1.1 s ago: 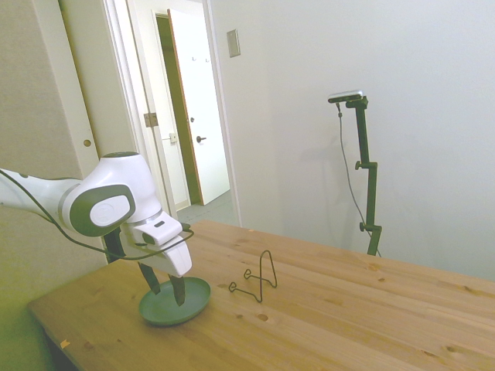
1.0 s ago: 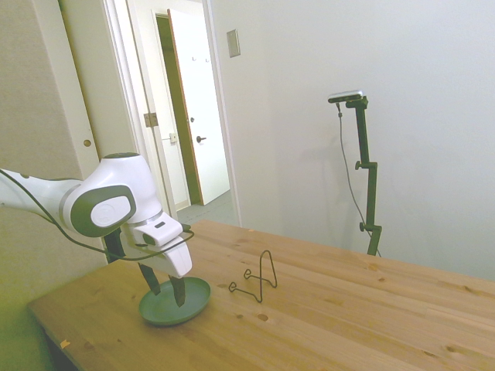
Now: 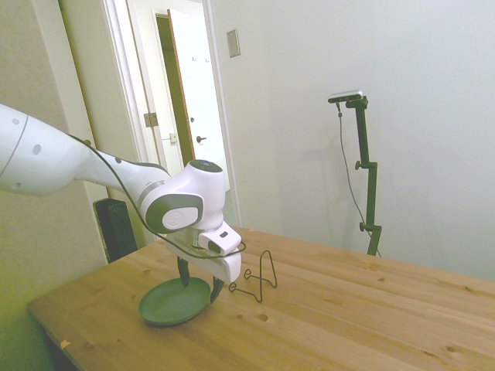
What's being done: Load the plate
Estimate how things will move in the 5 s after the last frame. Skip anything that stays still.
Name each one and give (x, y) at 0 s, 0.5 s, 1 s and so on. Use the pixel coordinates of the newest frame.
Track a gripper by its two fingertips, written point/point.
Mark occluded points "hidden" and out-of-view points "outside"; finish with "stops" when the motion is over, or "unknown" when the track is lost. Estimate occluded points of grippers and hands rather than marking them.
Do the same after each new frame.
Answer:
green plate: (175, 301) (175, 301) (175, 301) (174, 301) (172, 301) (174, 297) (185, 276) (201, 241) (230, 225) (242, 231) (246, 241)
gripper: (211, 297)/(187, 283) (212, 304)/(188, 289) (208, 307)/(185, 291) (207, 307)/(186, 293) (206, 309)/(189, 298) (199, 304)/(199, 304) (197, 275)/(197, 275) (216, 222)/(216, 222) (234, 198)/(234, 198) (247, 205)/(247, 205) (252, 220)/(252, 220)

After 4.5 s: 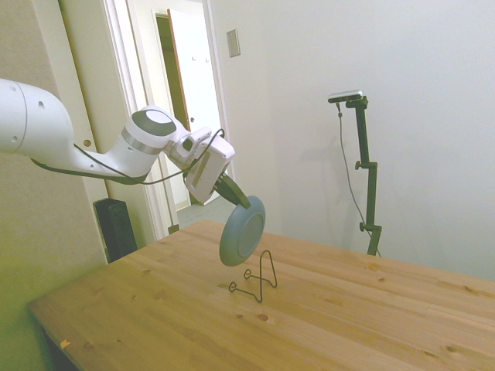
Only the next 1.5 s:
green plate: (242, 230) (245, 240) (249, 250) (252, 260)
gripper: (244, 204)/(244, 204) (252, 219)/(252, 219) (254, 226)/(254, 226) (255, 228)/(253, 231)

